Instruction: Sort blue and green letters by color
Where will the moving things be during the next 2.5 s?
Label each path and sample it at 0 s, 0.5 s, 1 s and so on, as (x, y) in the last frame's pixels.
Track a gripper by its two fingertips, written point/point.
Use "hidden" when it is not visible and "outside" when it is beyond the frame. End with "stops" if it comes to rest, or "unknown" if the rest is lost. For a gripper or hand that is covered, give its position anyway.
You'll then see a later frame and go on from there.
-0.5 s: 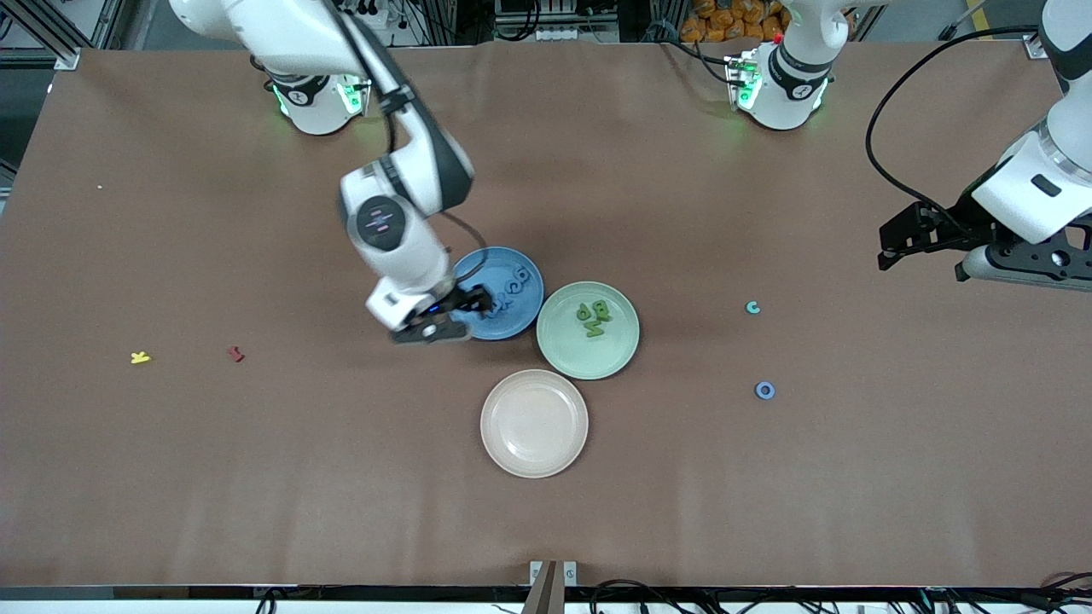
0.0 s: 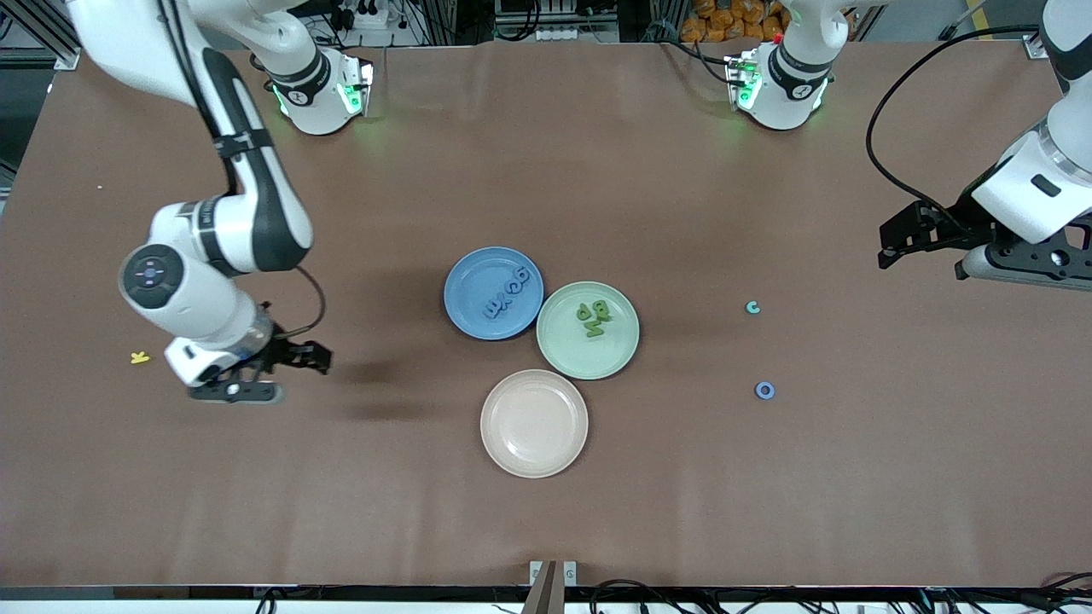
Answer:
robot's left gripper: (882, 265)/(953, 274) (883, 261)/(954, 270) (887, 254)/(959, 263) (891, 253)/(963, 261) (897, 248)/(968, 255) (906, 246)/(978, 252)
robot's right gripper: (271, 368)/(321, 369) (146, 353)/(205, 360) (51, 285)/(121, 289) (19, 218)/(95, 222) (32, 239)/(106, 243) (29, 239)/(102, 243)

